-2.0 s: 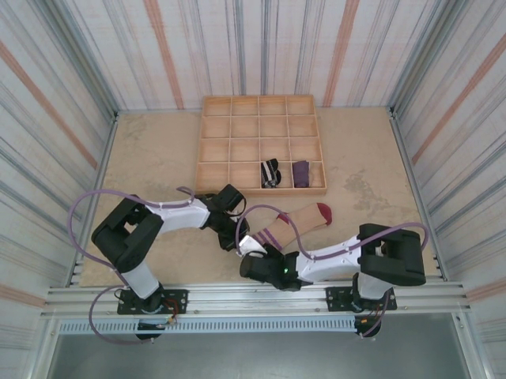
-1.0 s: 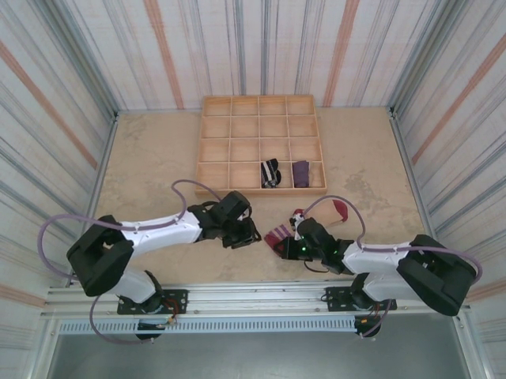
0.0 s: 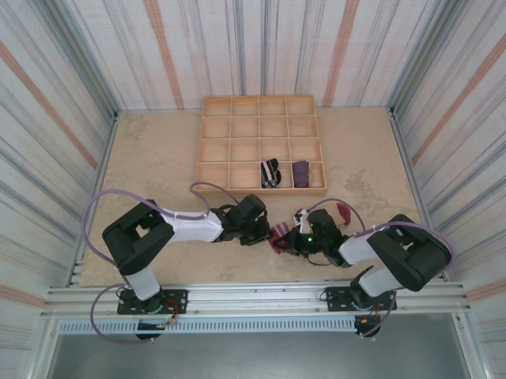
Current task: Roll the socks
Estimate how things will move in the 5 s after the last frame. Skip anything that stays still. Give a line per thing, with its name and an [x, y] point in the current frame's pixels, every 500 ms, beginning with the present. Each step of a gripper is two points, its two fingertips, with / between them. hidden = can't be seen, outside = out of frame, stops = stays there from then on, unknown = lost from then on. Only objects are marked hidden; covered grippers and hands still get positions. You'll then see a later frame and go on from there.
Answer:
beige sock with maroon toe and purple stripes: [311, 223] [308, 226] [306, 229] [307, 229] [307, 229] [316, 225] [323, 225] [325, 226] [327, 227] [322, 227] [318, 227]
robot's left gripper: [269, 236]/[272, 235] [264, 236]/[266, 236] [264, 240]/[265, 240] [266, 246]/[268, 245] [266, 245]/[270, 244] [260, 237]/[276, 231] [269, 240]/[283, 236] [275, 240]/[286, 237] [286, 242]/[296, 240] [291, 241]/[300, 239] [284, 238]/[286, 238]
robot's right gripper: [275, 244]/[275, 244] [275, 235]/[287, 239] [282, 254]/[298, 246] [267, 257]/[279, 247] [274, 252]/[275, 251] [291, 250]/[292, 250] [299, 241]/[300, 241] [303, 250]/[304, 251] [303, 250]/[304, 251] [301, 249]/[302, 250] [298, 240]/[309, 246]

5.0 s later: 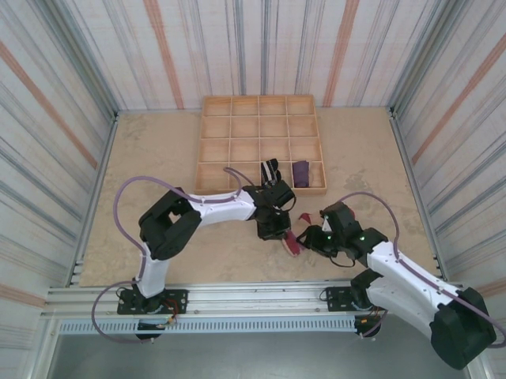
beige sock with maroon toe and purple stripes: [318, 227] [307, 227] [297, 226] [295, 226] [296, 226] [299, 226] [299, 227] [291, 231] [289, 233] [289, 234] [298, 233]
robot's left gripper: [283, 238]/[285, 238] [261, 240]/[263, 240] [262, 242]/[264, 241] [259, 242]/[268, 238] [252, 229]/[271, 221] [254, 235]/[268, 230] [274, 232]/[276, 231] [259, 235]/[261, 235] [258, 237]/[260, 236] [259, 236]/[261, 235] [251, 238]/[268, 230]
robot's right gripper: [298, 240]/[309, 245] [272, 252]/[288, 241] [264, 255]/[276, 243] [270, 248]/[271, 247] [275, 242]/[276, 242] [275, 239]/[276, 239] [275, 238]/[277, 239] [271, 231]/[291, 228] [262, 249]/[278, 236] [259, 253]/[270, 242] [273, 243]/[274, 243]

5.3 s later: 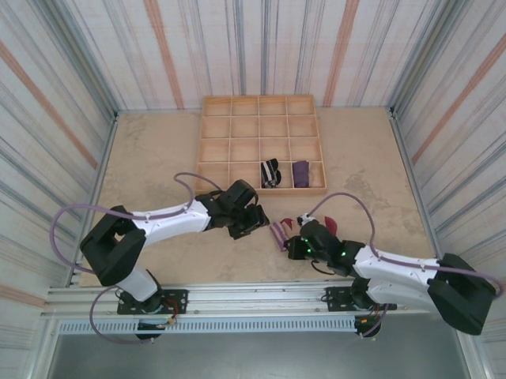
beige sock with maroon toe and purple stripes: [303, 233] [308, 234] [311, 234] [312, 234] [291, 235] [274, 236] [275, 234] [275, 233] [281, 232] [286, 233] [290, 234]
robot's left gripper: [251, 232]/[268, 223] [263, 231]/[278, 227] [278, 229]/[288, 228] [287, 230]/[292, 229] [273, 228]/[275, 228] [246, 238]/[248, 237] [251, 237]/[252, 236] [251, 236]/[252, 235] [237, 233]/[255, 223] [255, 214]/[271, 212] [276, 224]/[288, 228]
robot's right gripper: [285, 244]/[286, 244] [294, 243]/[294, 244] [296, 243]/[296, 244] [296, 243]/[297, 243] [285, 230]/[298, 231] [255, 251]/[270, 239] [250, 253]/[262, 240] [258, 243]/[259, 242] [269, 244]/[270, 244] [274, 244]/[275, 244] [281, 245]/[282, 245]

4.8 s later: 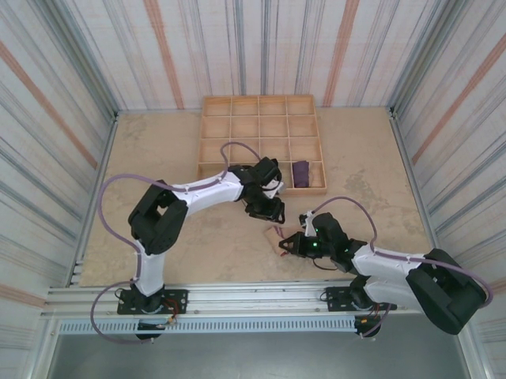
beige sock with maroon toe and purple stripes: [289, 234] [290, 235] [290, 235] [285, 233] [274, 227] [272, 226] [273, 225] [273, 224] [269, 228] stops
robot's left gripper: [269, 219]/[283, 222] [282, 224]/[290, 228] [287, 233]/[292, 236] [274, 229]/[274, 229] [257, 226]/[264, 226] [235, 222]/[255, 219] [245, 234]/[261, 227] [261, 227]/[263, 226] [251, 230]/[254, 228] stops
robot's right gripper: [281, 244]/[281, 245] [284, 248]/[285, 248] [284, 248]/[284, 248] [280, 243]/[280, 244] [273, 237]/[274, 237] [273, 235]/[274, 235] [272, 233]/[273, 233] [271, 232]/[273, 233] [265, 233]/[280, 228] [255, 249]/[270, 235] [254, 241]/[261, 235]

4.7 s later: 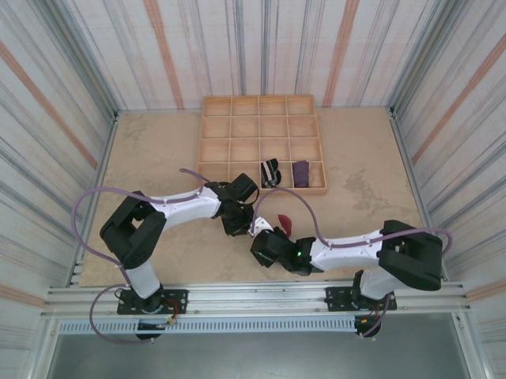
robot's left gripper: [249, 232]/[252, 231] [247, 232]/[253, 229] [241, 226]/[258, 215] [246, 234]/[260, 228] [258, 230]/[268, 226] [263, 226]/[265, 225] [250, 231]/[252, 230] [249, 231]/[251, 230] [244, 234]/[255, 227] [244, 230]/[260, 221] [255, 230]/[267, 224]
robot's right gripper: [254, 247]/[268, 234] [257, 239]/[259, 237] [268, 236]/[270, 236] [270, 235]/[272, 236] [272, 235]/[273, 236] [269, 229]/[280, 234] [258, 241]/[276, 235] [256, 240]/[272, 231] [263, 236]/[263, 236] [272, 237]/[273, 237] [273, 237]/[273, 237]

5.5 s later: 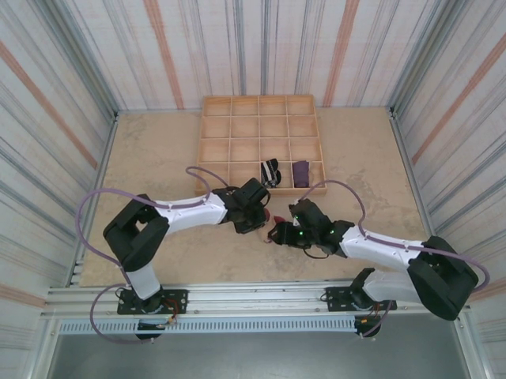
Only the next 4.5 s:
beige sock with maroon toe and purple stripes: [270, 226] [268, 226] [265, 226] [270, 225] [274, 225] [277, 224] [279, 224] stops
robot's left gripper: [259, 225]/[262, 224] [255, 227]/[257, 226] [254, 227]/[256, 226] [244, 230]/[262, 220] [250, 232]/[267, 225] [266, 226]/[273, 223] [272, 222]/[275, 221] [277, 222]/[280, 222] [275, 222]/[278, 221] [270, 223]/[279, 222]
robot's right gripper: [270, 235]/[285, 238] [257, 240]/[275, 232] [262, 234]/[265, 233] [270, 234]/[271, 234] [274, 234]/[275, 236] [276, 234]/[277, 236] [281, 230]/[290, 239] [285, 227]/[301, 235] [279, 225]/[288, 229] [281, 227]/[283, 228]

